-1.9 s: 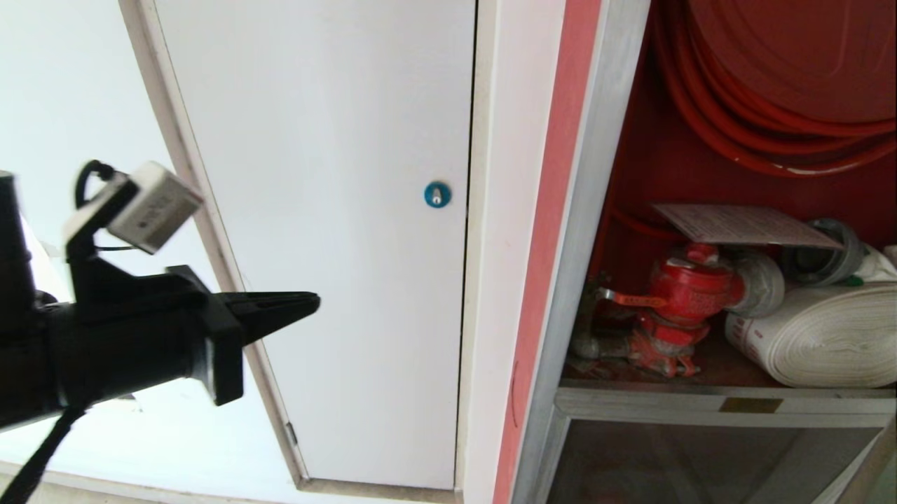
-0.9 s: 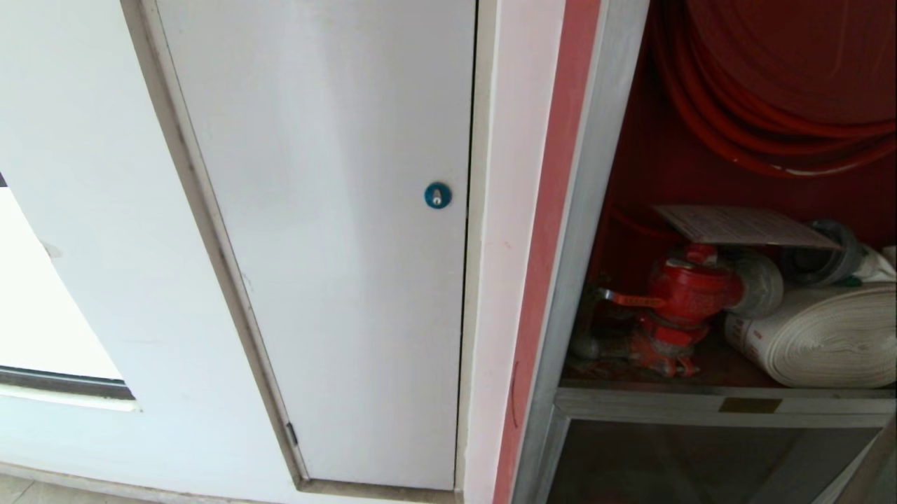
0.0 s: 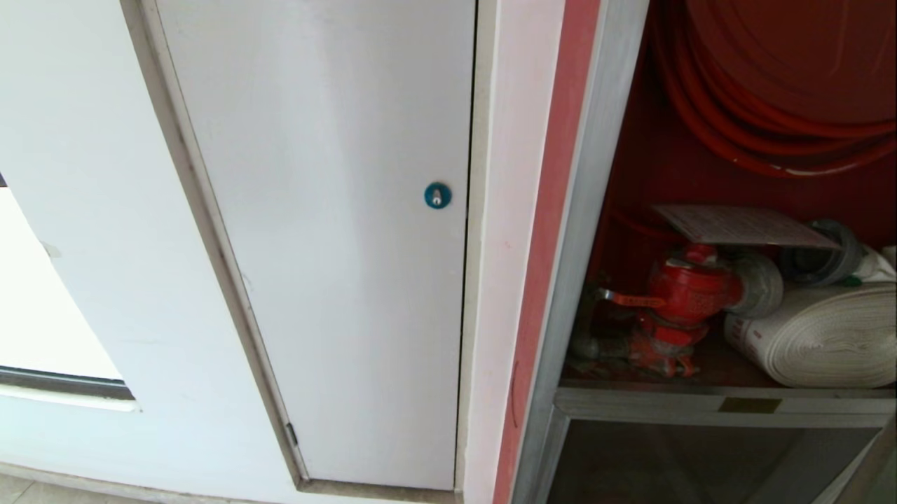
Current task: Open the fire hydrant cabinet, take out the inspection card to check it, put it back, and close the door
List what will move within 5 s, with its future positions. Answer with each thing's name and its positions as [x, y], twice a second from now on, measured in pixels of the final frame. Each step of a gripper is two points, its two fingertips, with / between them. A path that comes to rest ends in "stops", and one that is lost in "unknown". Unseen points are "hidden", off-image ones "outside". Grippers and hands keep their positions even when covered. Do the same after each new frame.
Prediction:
glass hydrant cabinet door with metal frame: [877, 473] [877, 473] [877, 473] [877, 473] [877, 473] [877, 473] [873, 468] [858, 450] [840, 420] [804, 318] [768, 215]

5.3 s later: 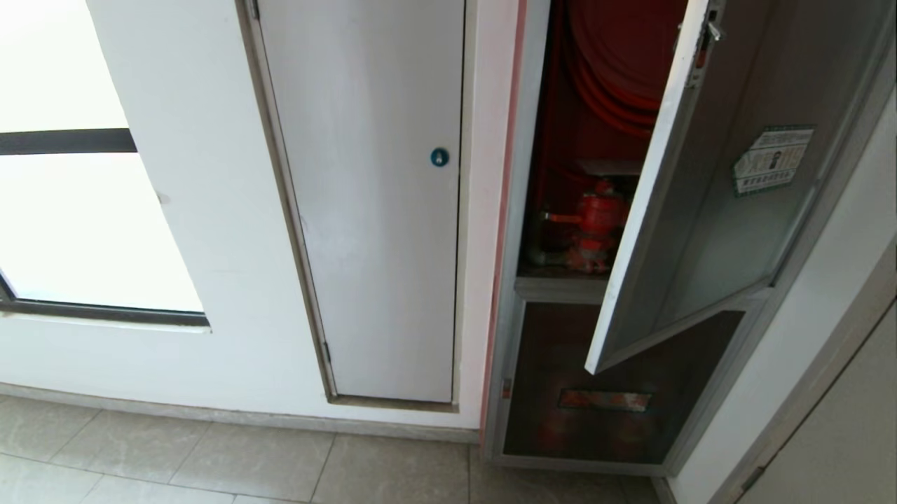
robot's right gripper: outside outside outside outside outside outside outside outside outside outside [835, 489]/[836, 487]

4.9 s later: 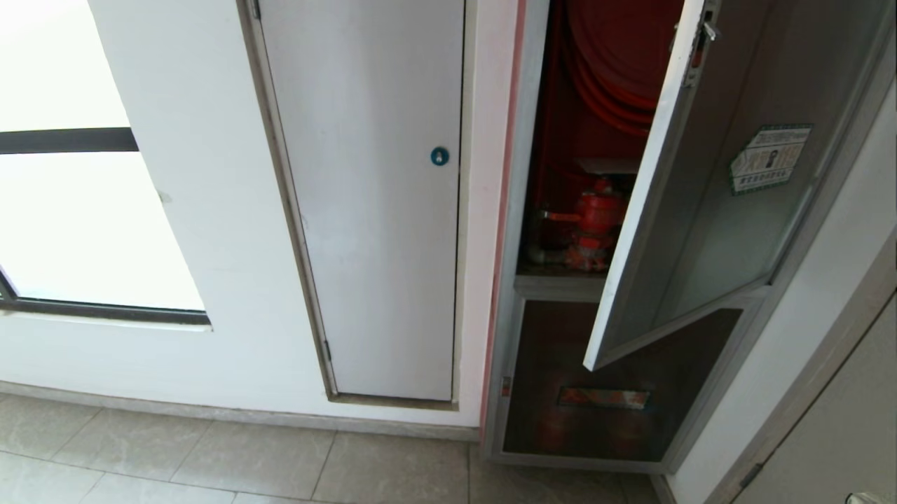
robot's right gripper: [842, 495]/[843, 494] [814, 452]/[816, 451] [788, 417]/[789, 416] [754, 385]/[755, 384] [722, 361]/[723, 360] [697, 332]/[698, 331] [680, 298]/[681, 298] [649, 275]/[650, 274] [628, 232]/[629, 232] [616, 214]/[617, 214] [612, 191]/[613, 191]

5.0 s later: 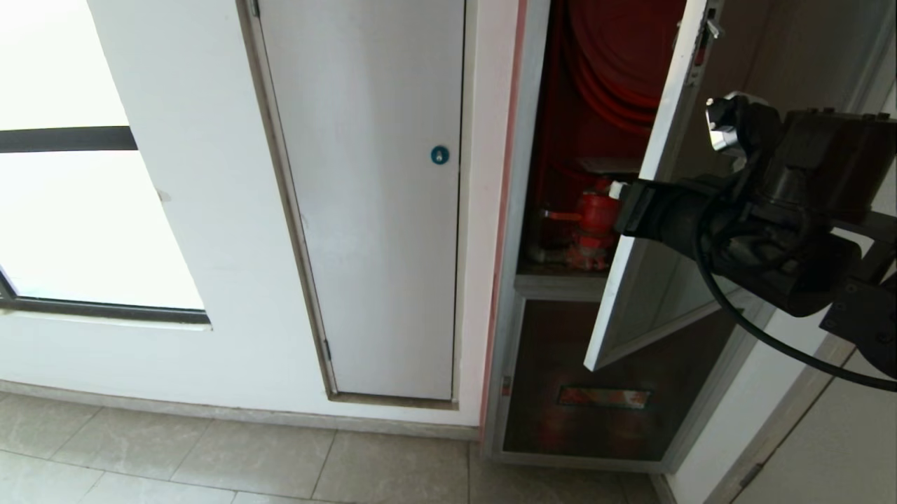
glass hydrant cabinet door with metal frame: [741, 146] [741, 146] [741, 146] [742, 146] [745, 146] [749, 148] [758, 151] [772, 156] [782, 160] [791, 165] [800, 171]
robot's right gripper: [612, 191]/[613, 191] [613, 170]/[614, 171] [602, 168]/[604, 168] [603, 176]/[605, 176] [613, 178]/[615, 179] [623, 183]/[624, 183] [635, 188]/[637, 188] [659, 191]/[661, 191] [681, 193]/[683, 193] [696, 196]/[698, 197] [713, 199]/[715, 200]

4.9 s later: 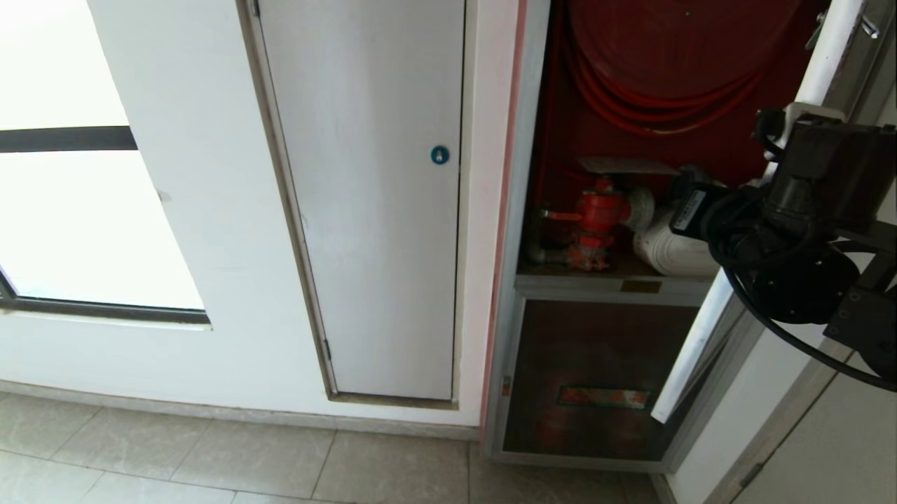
glass hydrant cabinet door with metal frame: [799, 169] [809, 181] [819, 192] [829, 204] [836, 220] [843, 236] [850, 249] [852, 244] [853, 239] [855, 235] [856, 232]
robot's right gripper: [711, 198]/[713, 199] [731, 206]/[733, 206] [753, 212]/[755, 212] [777, 223]/[780, 223] [824, 226]/[826, 227] [892, 238]/[895, 238] outside outside stops

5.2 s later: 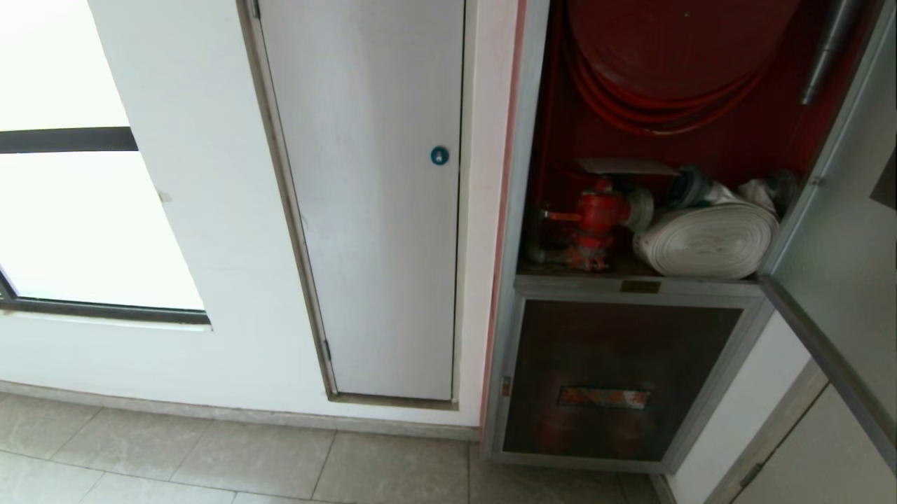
robot's right gripper: outside outside outside [784, 225]/[784, 226] outside outside outside outside outside stops

